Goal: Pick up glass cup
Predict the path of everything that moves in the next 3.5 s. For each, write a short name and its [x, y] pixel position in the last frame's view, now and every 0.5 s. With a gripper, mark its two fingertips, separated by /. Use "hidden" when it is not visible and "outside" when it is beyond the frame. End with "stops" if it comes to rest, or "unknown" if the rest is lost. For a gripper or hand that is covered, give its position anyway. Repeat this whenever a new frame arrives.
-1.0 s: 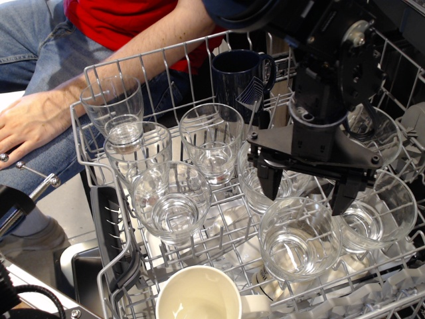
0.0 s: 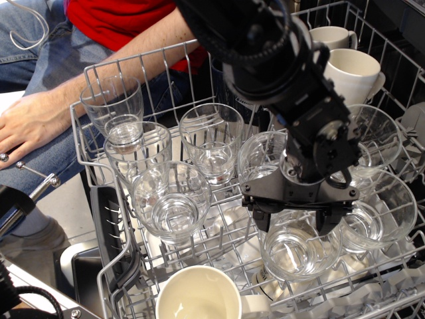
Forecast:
clear glass cup: [299, 239] [299, 239] [299, 239] [299, 239] [300, 239] [302, 239] [307, 236] [323, 221]
black robot gripper: [264, 231]/[322, 235] [255, 232]/[309, 239] [250, 235]/[301, 241] [246, 238]/[294, 244] [247, 245]/[283, 249] [255, 254]/[272, 254] [262, 247]/[277, 245] [272, 227]/[288, 226]

